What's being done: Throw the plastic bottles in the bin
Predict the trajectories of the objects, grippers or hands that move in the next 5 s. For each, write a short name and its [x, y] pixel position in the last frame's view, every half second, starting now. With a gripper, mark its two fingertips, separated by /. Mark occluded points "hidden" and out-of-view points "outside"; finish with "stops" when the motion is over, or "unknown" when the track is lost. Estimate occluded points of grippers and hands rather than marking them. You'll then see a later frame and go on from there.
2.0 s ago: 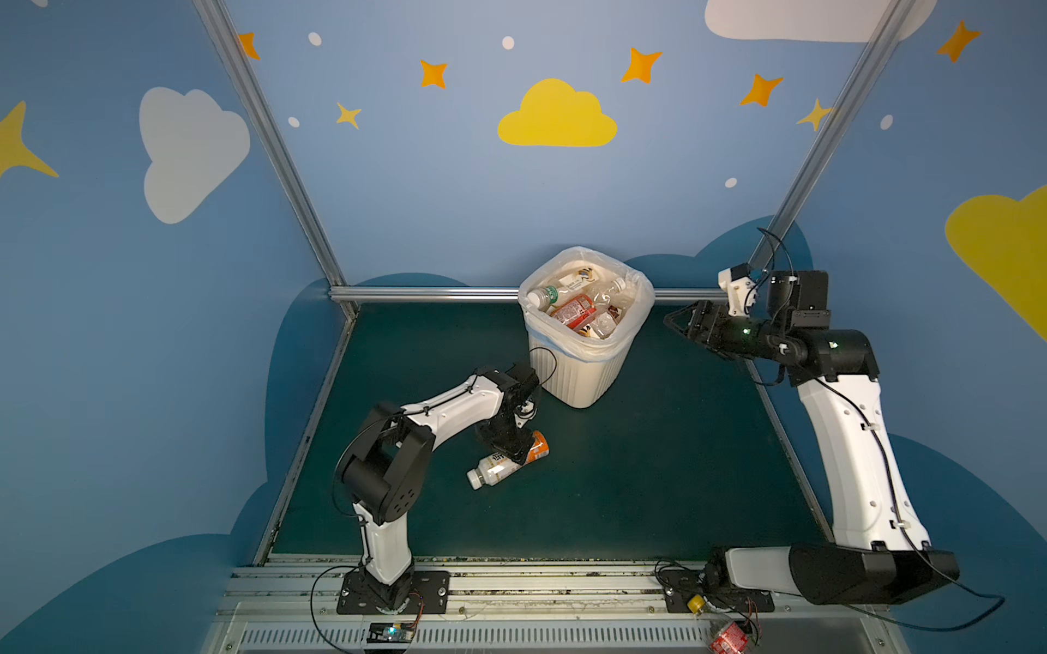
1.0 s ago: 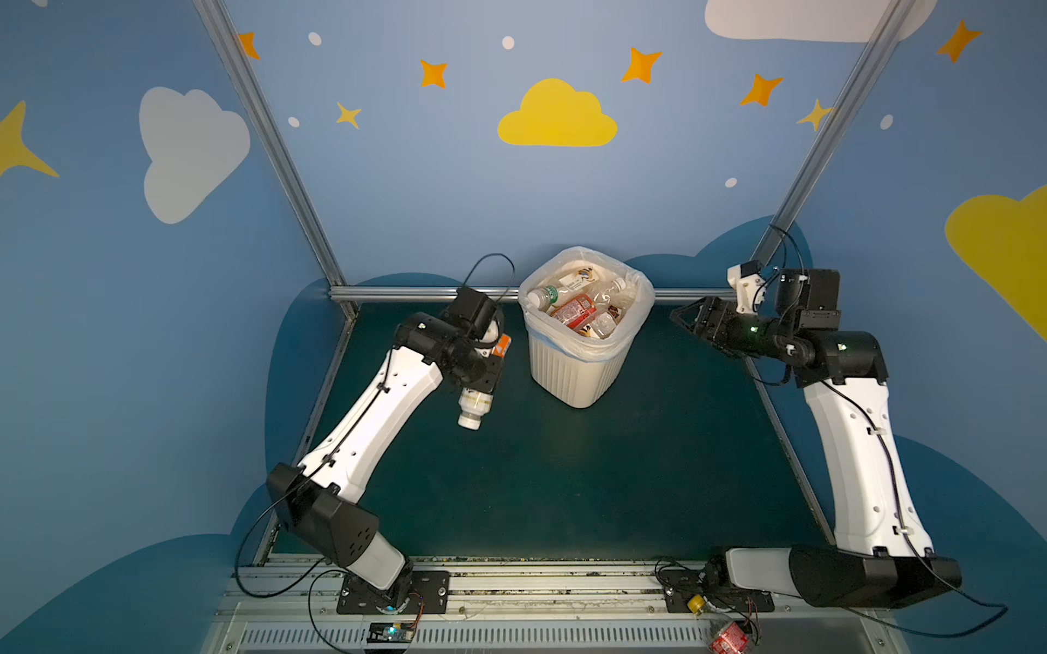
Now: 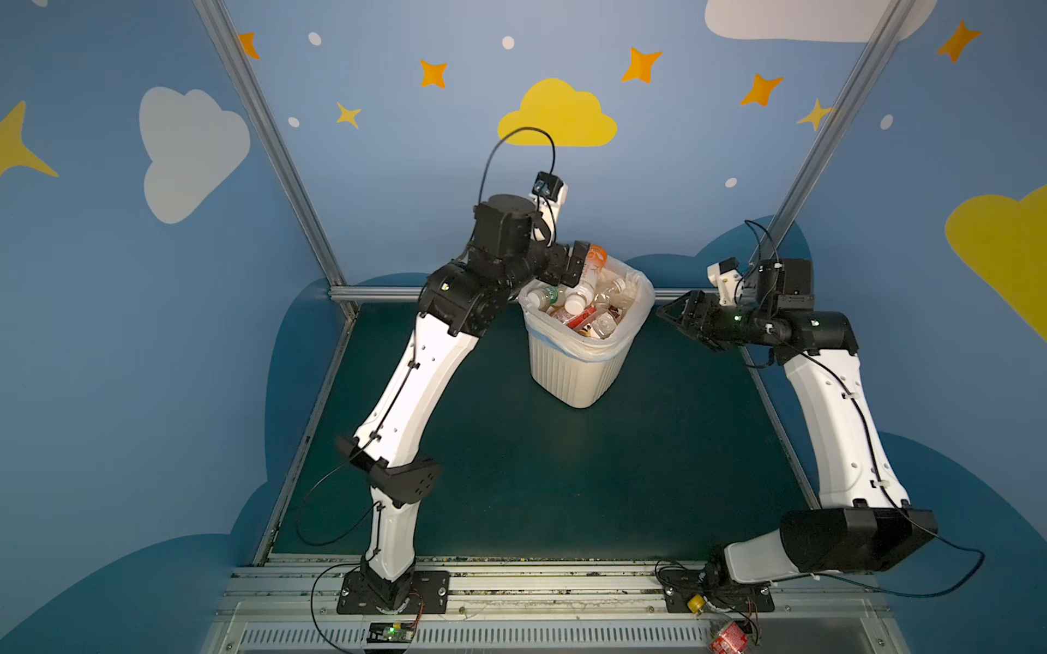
robot's left gripper: [533, 228]/[582, 245] [480, 299]/[527, 311] [503, 401]/[540, 418] [606, 500]/[636, 549] [715, 603]/outside [761, 615]/outside [761, 626]/outside [780, 641]/outside [777, 652]/outside [767, 637]/outside [755, 634]/outside
robot's right gripper: [659, 311]/[679, 326] [660, 330]/[682, 343] [668, 352]/[695, 361] [653, 354]/[674, 370] [674, 348]/[689, 368] stops

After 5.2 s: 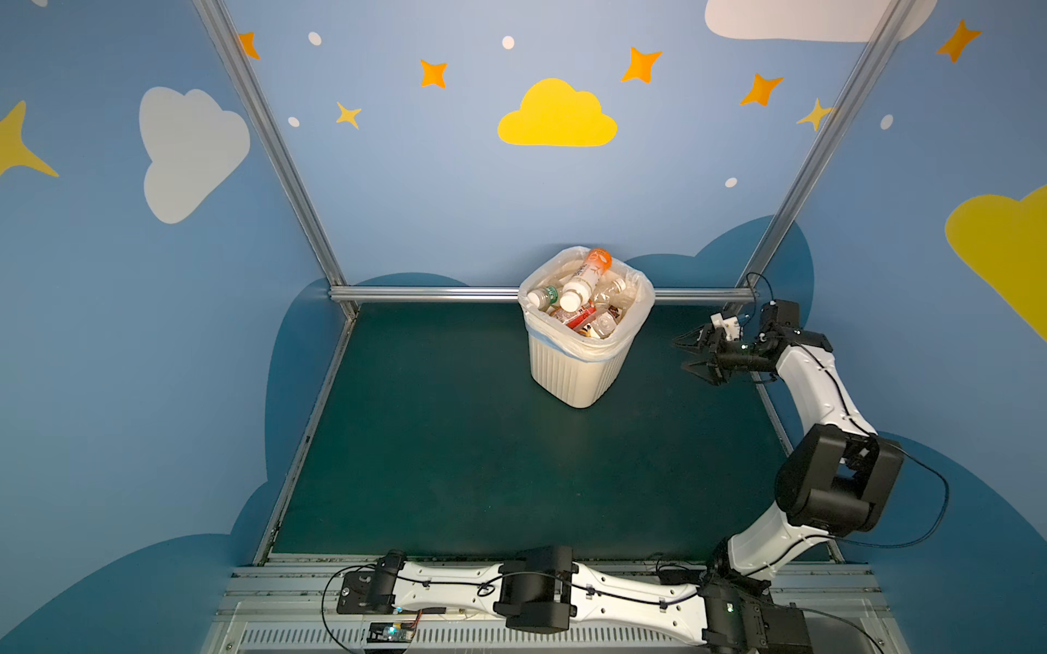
red-label bottle with yellow cap: hidden hidden [589, 425] [566, 294] [619, 282] [623, 302] stops
robot's left gripper: [750, 631]/outside [717, 581]/[715, 622] [581, 409]/[603, 436] [532, 256]/[565, 273] [617, 252]/[642, 271] [586, 220]/[629, 242] [454, 260]/[503, 263] [330, 363]/[382, 343] [375, 428]/[410, 409] [396, 407]/[433, 398] [388, 404]/[426, 394]
robot's right gripper: [672, 343]/[682, 365] [690, 336]/[700, 358] [696, 338]/[717, 351] [688, 337]/[714, 347] [675, 337]/[701, 346] [661, 336]/[687, 346] [678, 333]/[709, 341] [678, 354]/[712, 364] [652, 377]/[686, 381] [660, 377]/[698, 381] [672, 406]/[707, 411]

